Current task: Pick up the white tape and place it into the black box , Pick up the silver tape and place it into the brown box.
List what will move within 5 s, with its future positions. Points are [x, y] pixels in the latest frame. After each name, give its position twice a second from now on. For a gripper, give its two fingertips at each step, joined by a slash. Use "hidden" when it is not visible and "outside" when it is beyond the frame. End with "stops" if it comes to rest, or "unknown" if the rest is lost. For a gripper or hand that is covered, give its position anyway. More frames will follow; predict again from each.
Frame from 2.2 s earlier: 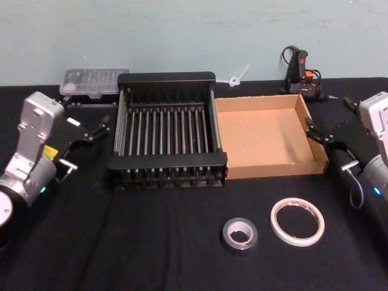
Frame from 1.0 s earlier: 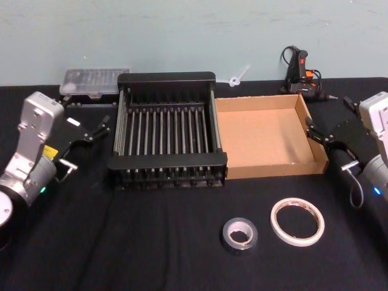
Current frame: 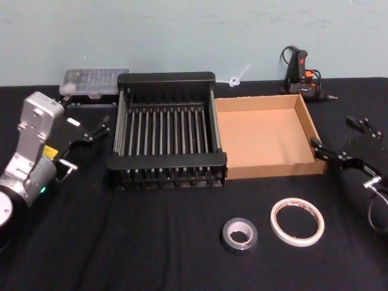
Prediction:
robot's right gripper: [312, 139]/[346, 120] [309, 172]/[340, 152] [302, 195]/[330, 175] [295, 204]/[323, 185] [295, 209]/[322, 190] [293, 210]/[320, 192] [293, 213]/[319, 194] [292, 212]/[319, 194] [294, 211]/[316, 195] [301, 206]/[311, 200] [307, 204]/[309, 203]

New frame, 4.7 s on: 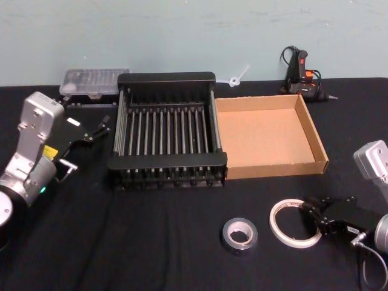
white tape roll: [296, 224] [295, 222] [295, 220] [298, 203] [295, 167] [274, 140] [249, 121] [222, 118] [195, 115] [192, 120] [178, 123]
robot's right gripper: [304, 205]/[309, 202] [307, 204]/[309, 203] [306, 203]/[308, 202] [309, 188]/[311, 187] [309, 149]/[312, 148] [288, 116]/[290, 115] [259, 102]/[262, 100] [227, 94]/[229, 92] [204, 97]/[206, 95] [203, 97]/[205, 95] [199, 100]/[207, 91]

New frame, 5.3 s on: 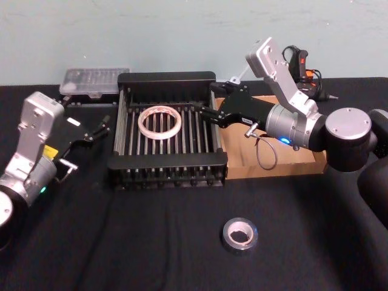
robot's right gripper: [195, 103]/[210, 87] [191, 108]/[215, 84] [202, 104]/[227, 80] [230, 125]/[256, 99] [240, 168]/[265, 142] [237, 202]/[260, 175] [237, 221]/[258, 194] [238, 229]/[260, 202] [236, 231]/[258, 204] stops

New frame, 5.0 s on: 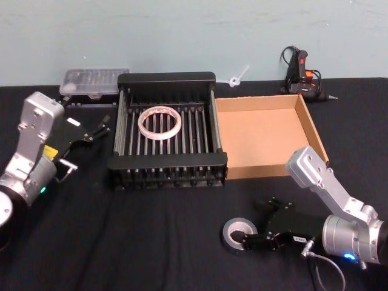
silver tape roll: [239, 236] [240, 235] [243, 234] [245, 232] [249, 218] [269, 176] [276, 146] [274, 137] [274, 138] [277, 139] [281, 139]
robot's right gripper: [235, 233]/[256, 206] [238, 228]/[253, 210] [245, 222]/[249, 216] [246, 221]/[249, 217] [249, 206]/[252, 202] [272, 161]/[277, 157] [281, 132]/[285, 129] [279, 125]/[283, 122] [278, 125]/[282, 122] [274, 127]/[285, 119] [267, 131]/[291, 116]

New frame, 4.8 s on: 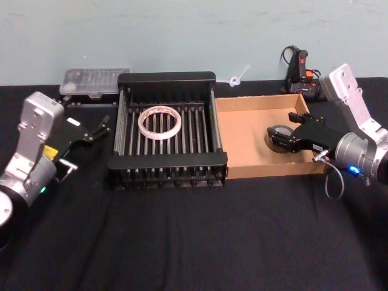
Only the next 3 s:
robot's right gripper: [270, 129]/[288, 117] [266, 132]/[293, 115] [278, 113]/[311, 96] [295, 114]/[331, 102] stops

